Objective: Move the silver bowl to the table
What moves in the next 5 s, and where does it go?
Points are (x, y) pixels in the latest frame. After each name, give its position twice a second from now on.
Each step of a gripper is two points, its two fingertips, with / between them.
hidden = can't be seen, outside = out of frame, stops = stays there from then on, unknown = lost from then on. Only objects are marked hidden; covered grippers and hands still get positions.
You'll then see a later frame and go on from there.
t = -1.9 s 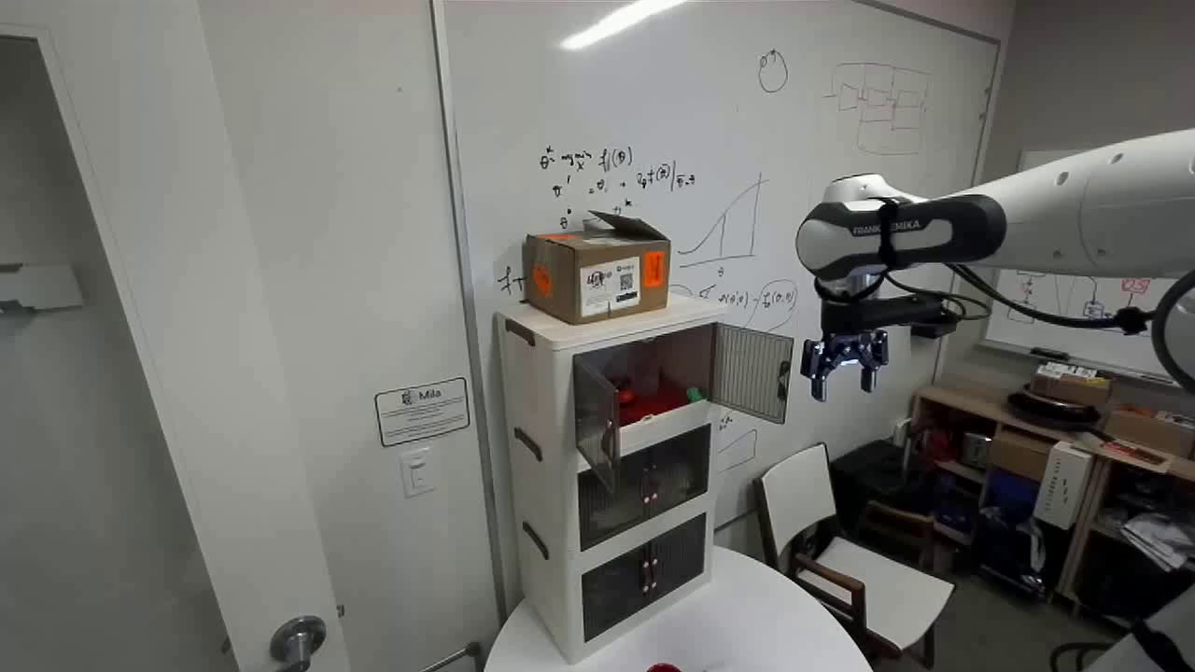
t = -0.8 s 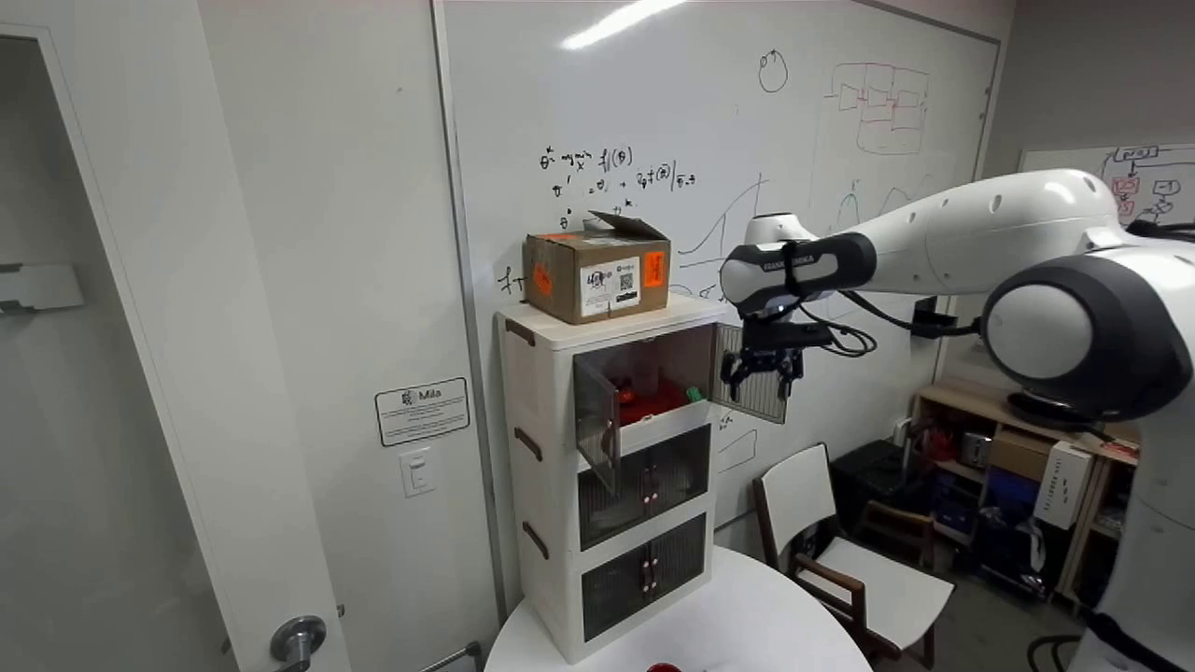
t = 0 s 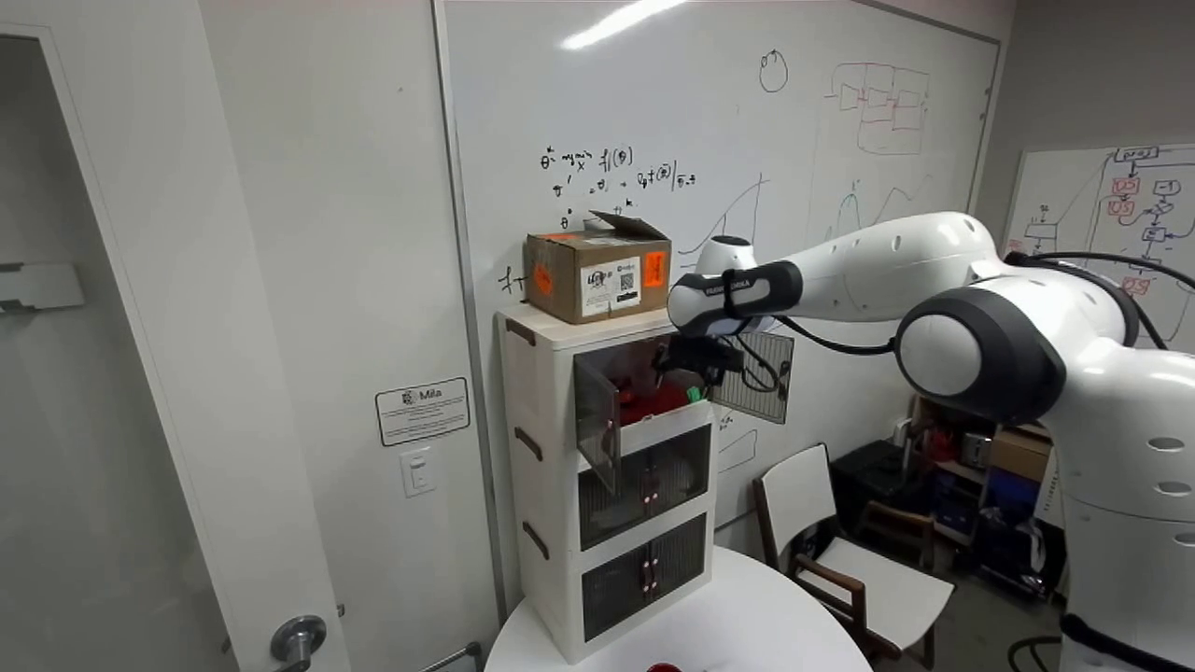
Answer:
gripper: (701, 396)/(662, 386) (698, 400)/(659, 388) (689, 414)/(652, 399) (666, 423)/(631, 407) (653, 416)/(620, 396) (641, 414)/(610, 392) (632, 421)/(603, 400) (619, 417)/(608, 409) (613, 410)/(609, 407) (616, 404)/(613, 401) (630, 388)/(627, 385)

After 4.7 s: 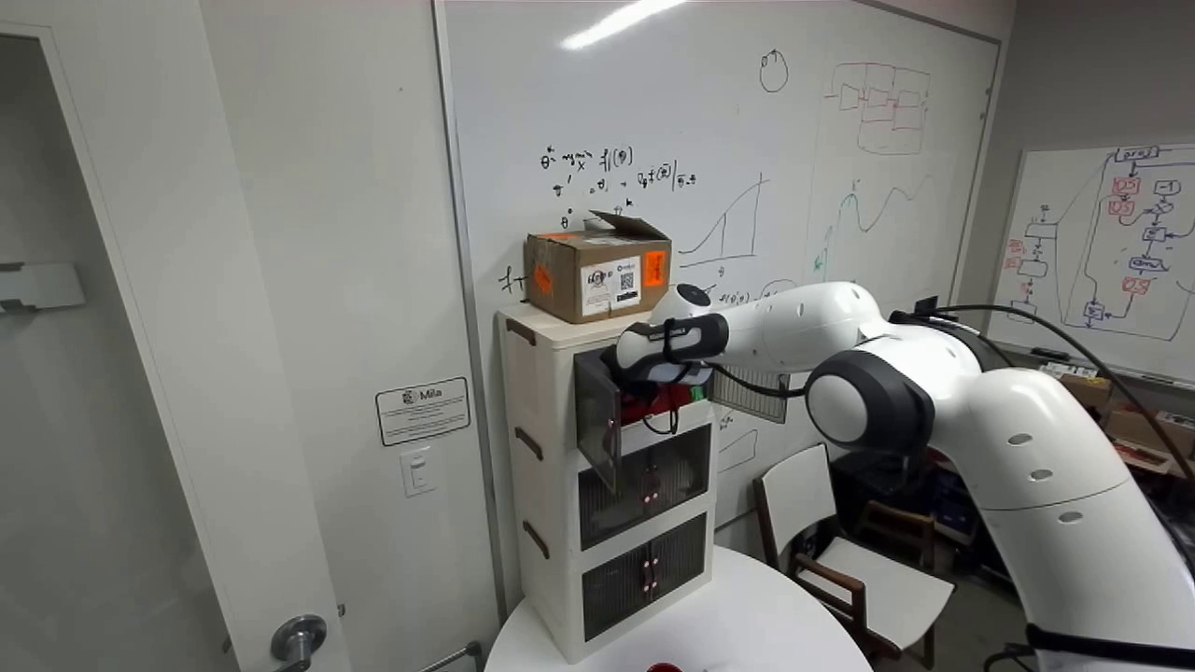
gripper: (619, 396)/(616, 393) (632, 387)/(629, 384) (627, 388)/(624, 384) (616, 408)/(613, 404) (607, 430)/(594, 416) (610, 434)/(590, 414) (606, 435)/(601, 430) (610, 422)/(607, 420) (618, 401)/(618, 401) (630, 399)/(630, 399) (631, 417)/(620, 406)

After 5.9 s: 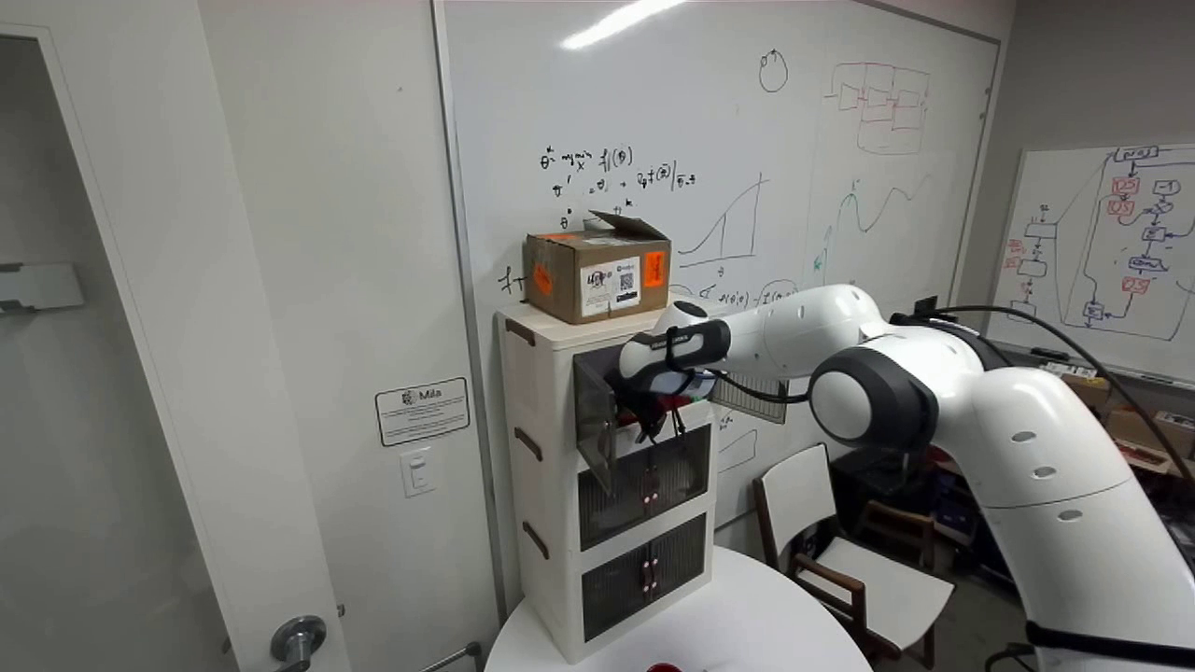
silver bowl of eggs: (603, 409) (600, 410) (597, 410) (595, 411) (593, 409) (592, 409) (592, 408) (592, 405) (598, 401) (613, 397) (635, 398)
gripper: (638, 440)/(610, 416) (637, 431)/(606, 410) (637, 428)/(606, 408) (633, 423)/(603, 401) (625, 419)/(598, 394) (619, 418)/(599, 399) (607, 426)/(601, 421) (604, 427)/(603, 425) (615, 422)/(613, 420) (629, 419)/(628, 417) (661, 413)/(660, 411)

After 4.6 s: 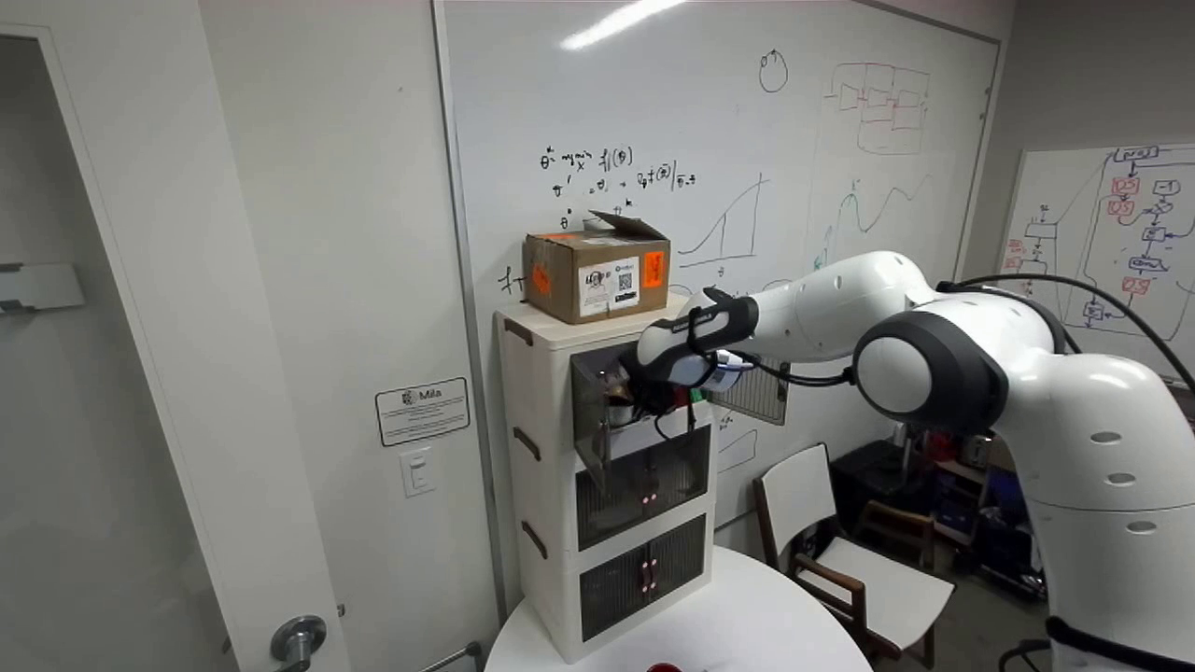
silver bowl of eggs: (616, 396) (640, 399) (664, 402) (688, 429) (718, 472) (728, 500) hidden hidden hidden hidden hidden
gripper: (636, 415)/(634, 413) (668, 412)/(667, 410) (702, 412)/(700, 410) (712, 444)/(711, 442) (734, 494)/(733, 492) (760, 521)/(759, 519) (759, 519)/(758, 517) (756, 534)/(755, 532) (767, 578)/(767, 576) (768, 668)/(768, 665) outside

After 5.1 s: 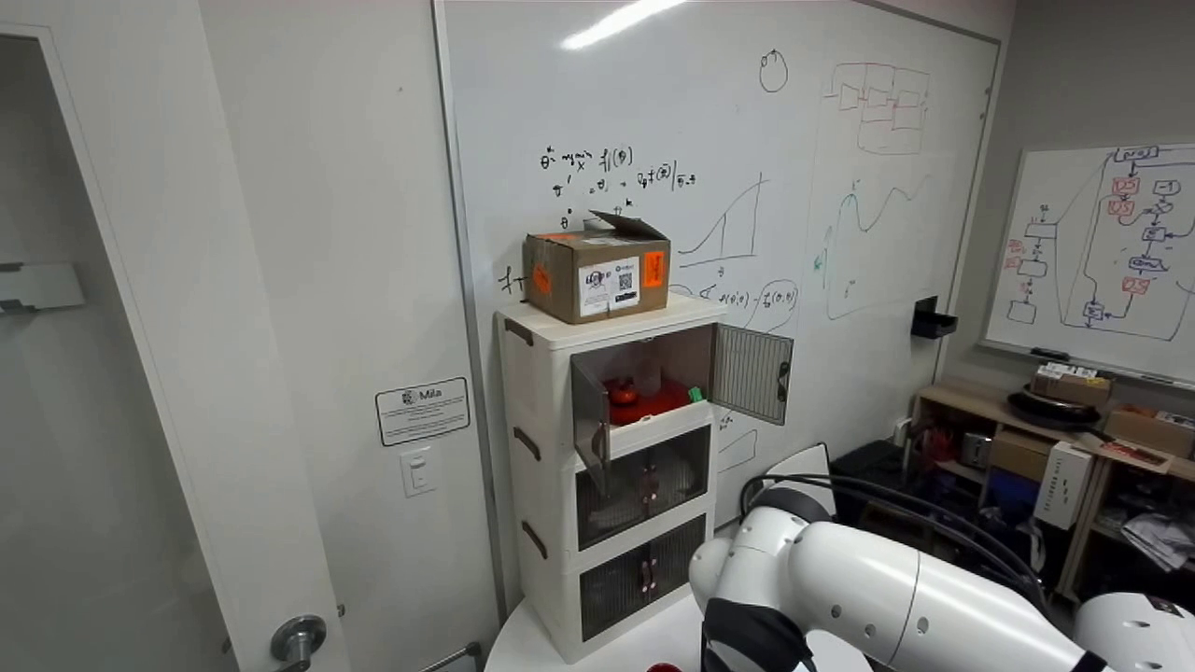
gripper: outside outside/(752, 654) outside/(725, 648) outside/(710, 641) (715, 645)/(729, 611) (707, 587)/(725, 564) (705, 540)/(729, 522) (712, 528)/(736, 505) (723, 521)/(743, 495) stops

